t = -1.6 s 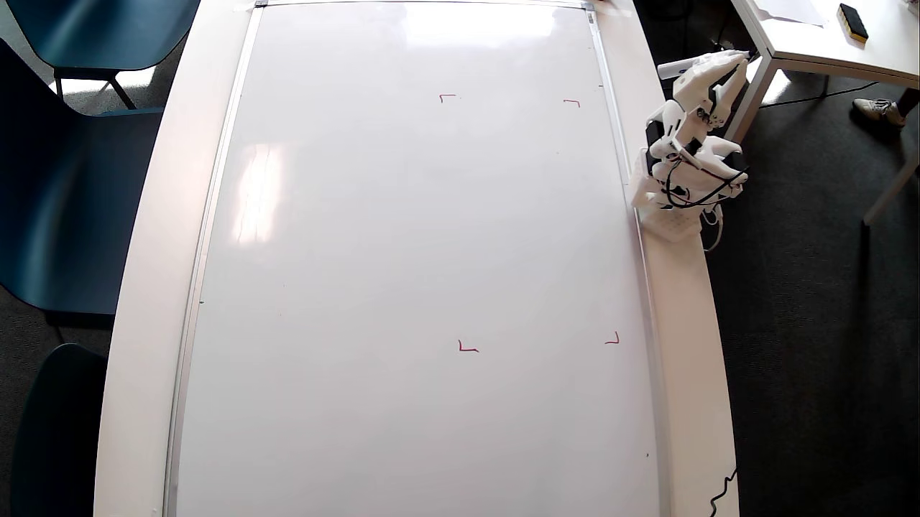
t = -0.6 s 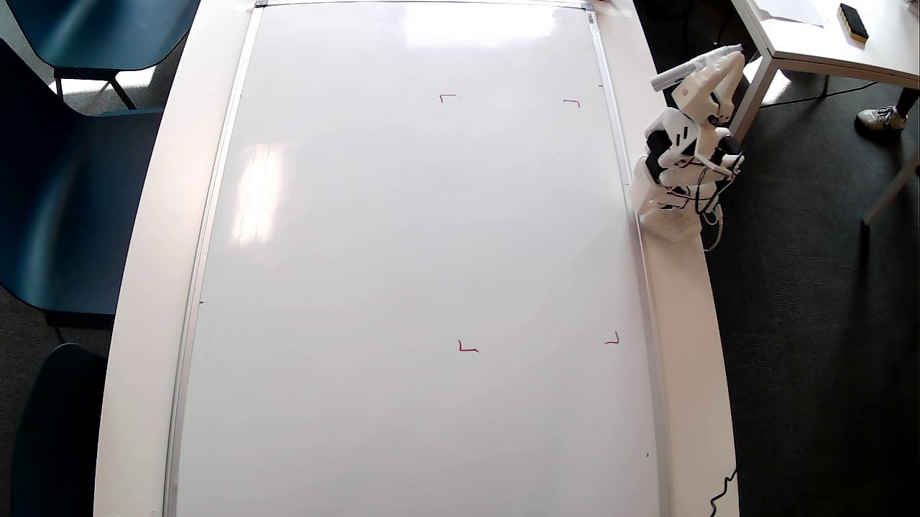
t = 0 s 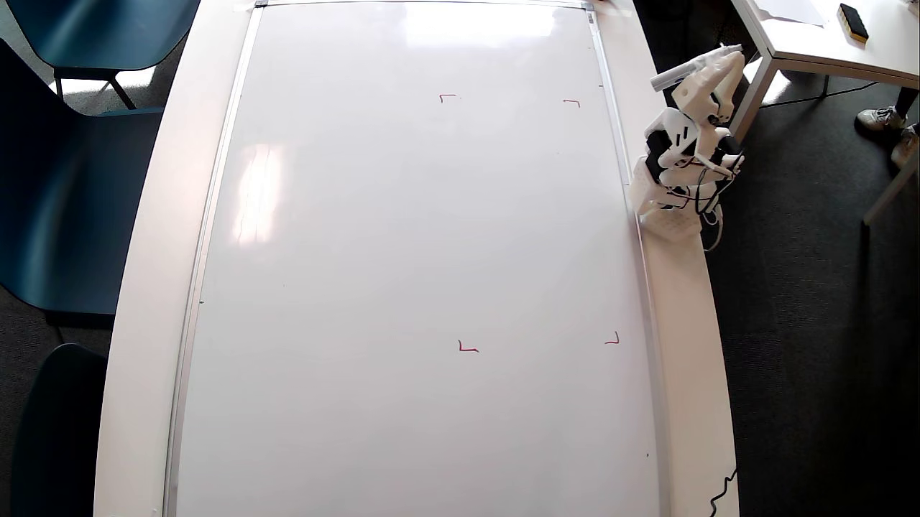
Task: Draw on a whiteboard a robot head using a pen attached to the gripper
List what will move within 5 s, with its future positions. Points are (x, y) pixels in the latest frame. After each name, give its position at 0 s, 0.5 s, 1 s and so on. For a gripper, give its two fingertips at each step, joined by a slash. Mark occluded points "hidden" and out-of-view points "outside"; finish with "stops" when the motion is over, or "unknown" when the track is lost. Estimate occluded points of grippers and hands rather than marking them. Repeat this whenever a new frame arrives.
white marker pen: (696, 66) (667, 69) (639, 72) (581, 86) (561, 95) (547, 104) (527, 108) (502, 149) (491, 169) (483, 186) (480, 192)
gripper: (749, 58)/(749, 57) (749, 58)/(749, 57) (723, 52)/(723, 52) (571, 78)/(571, 78) (520, 105)/(520, 104) (535, 128)/(535, 128) (523, 142)/(523, 141) (515, 194)/(514, 194) (495, 215)/(495, 214) (489, 224)/(489, 224) (490, 230)/(490, 229)

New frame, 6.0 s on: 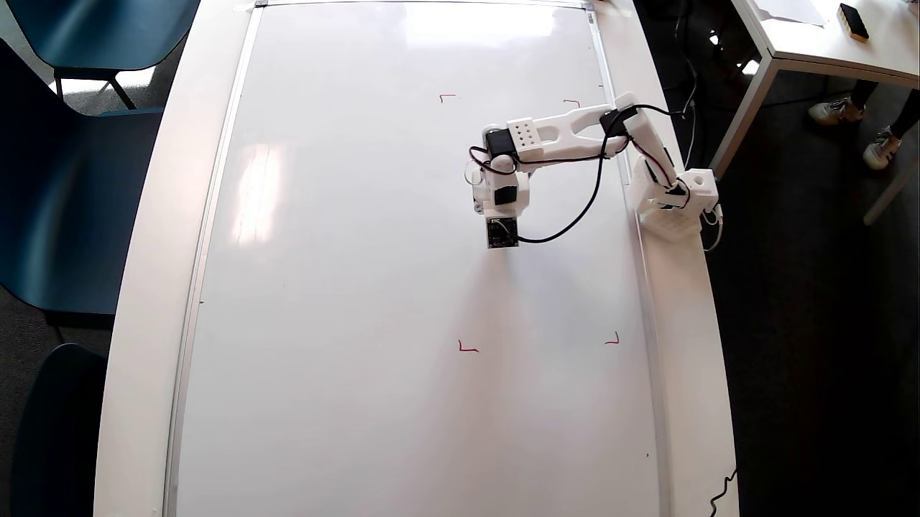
white marker pen: (482, 195) (497, 192) (512, 187) (527, 185) (538, 182) (545, 178) (546, 165) (542, 145) (539, 125) (544, 103) (543, 89)
gripper: (500, 233)/(499, 233) (513, 230)/(513, 230) (528, 223)/(528, 223) (543, 220)/(543, 220) (556, 217)/(555, 216) (560, 207)/(560, 207) (563, 207)/(563, 207) (560, 190)/(559, 190) (548, 164)/(548, 164) (549, 144)/(549, 144) (551, 130)/(551, 130)

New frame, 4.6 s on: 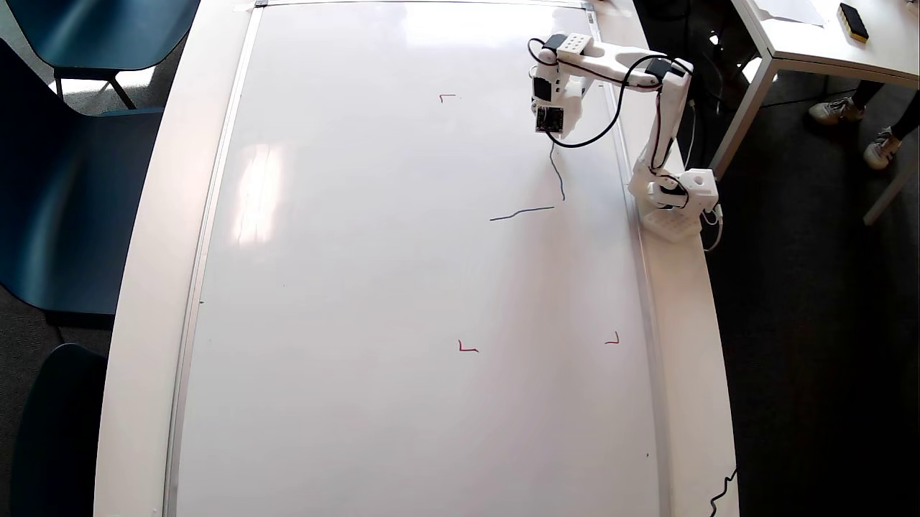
white marker pen: (545, 99) (542, 86) (529, 86) (517, 85) (501, 88) (488, 93) (478, 107) (469, 128) (463, 148) (469, 163) (476, 178)
gripper: (548, 140)/(548, 139) (546, 124)/(546, 124) (533, 115)/(533, 115) (514, 124)/(514, 124) (499, 129)/(499, 129) (484, 133)/(484, 133) (474, 143)/(474, 143) (468, 168)/(468, 168) (467, 191)/(467, 191) (477, 213)/(477, 213) (484, 219)/(484, 218)

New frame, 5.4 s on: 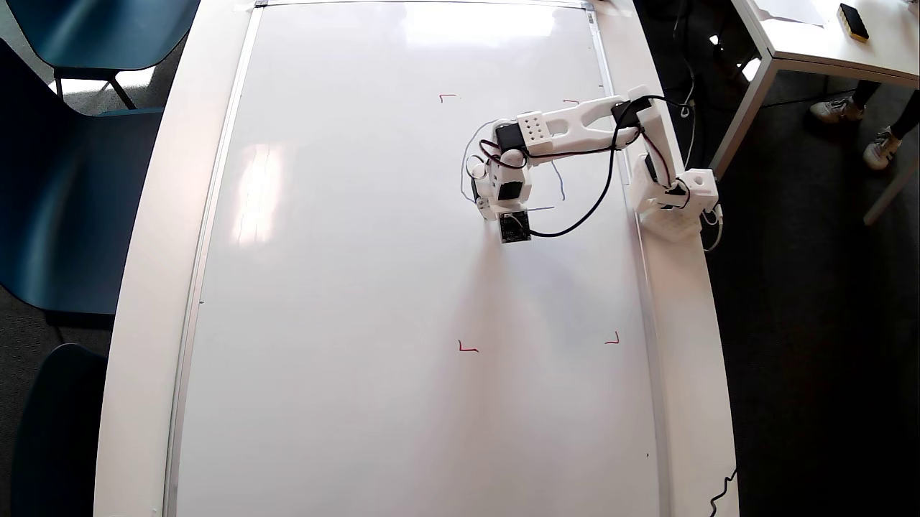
white marker pen: (482, 190) (487, 189) (492, 169) (497, 155) (502, 152) (501, 155) (492, 165) (490, 170) (493, 170) (501, 168) (507, 159)
gripper: (491, 229)/(490, 229) (501, 228)/(501, 227) (494, 217)/(494, 216) (515, 189)/(515, 189) (521, 185)/(521, 185) (513, 197)/(513, 197) (503, 202)/(503, 202) (500, 206)/(500, 206) (504, 208)/(503, 207) (517, 208)/(517, 208) (521, 195)/(521, 194)

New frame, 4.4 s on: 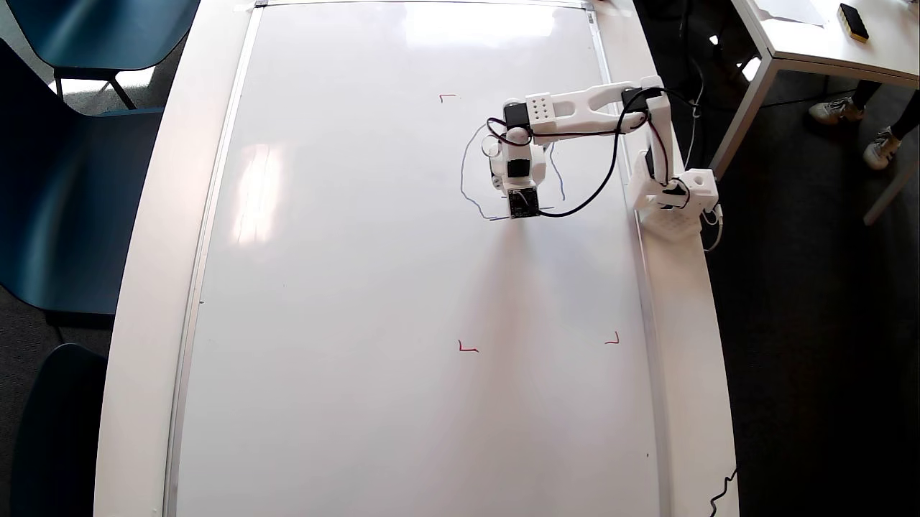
white marker pen: (499, 169) (507, 161) (507, 149) (496, 149) (490, 154) (490, 155) (490, 156) (494, 154) (503, 149) (505, 144) (499, 139)
gripper: (514, 209)/(514, 208) (521, 197)/(521, 197) (521, 188)/(521, 187) (507, 187)/(507, 187) (499, 194)/(499, 193) (500, 207)/(500, 207) (499, 200)/(499, 200) (501, 195)/(498, 184) (517, 190)/(514, 180) (520, 183)/(518, 172) (510, 180)/(508, 169)

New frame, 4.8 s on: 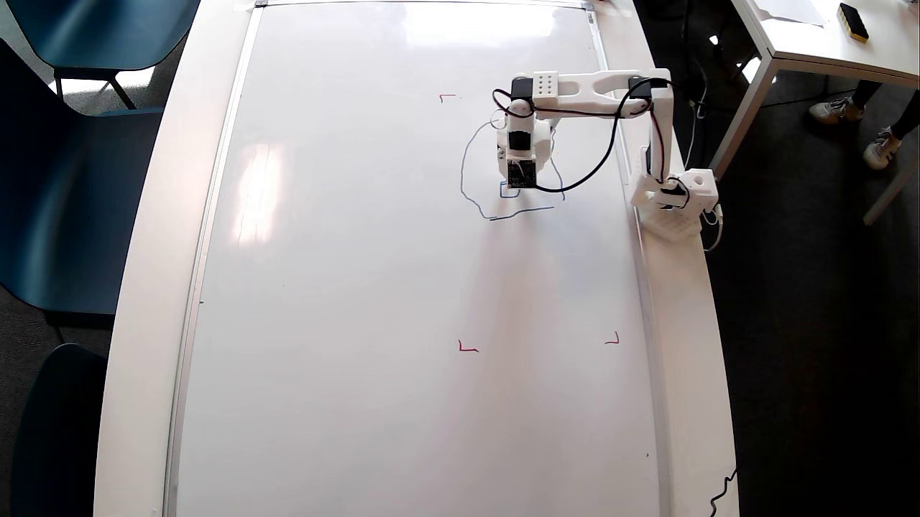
white marker pen: (505, 144) (492, 132) (511, 106) (513, 91) (506, 96) (496, 107) (490, 119) (489, 121) (490, 113) (501, 111) (507, 119)
gripper: (518, 184)/(516, 173) (510, 172)/(506, 148) (526, 148)/(525, 136) (525, 136)/(525, 135) (518, 141)/(518, 141) (504, 148)/(504, 148) (503, 157)/(503, 157) (504, 165)/(504, 165) (505, 153)/(505, 153) (519, 155)/(519, 154) (523, 163)/(523, 162)

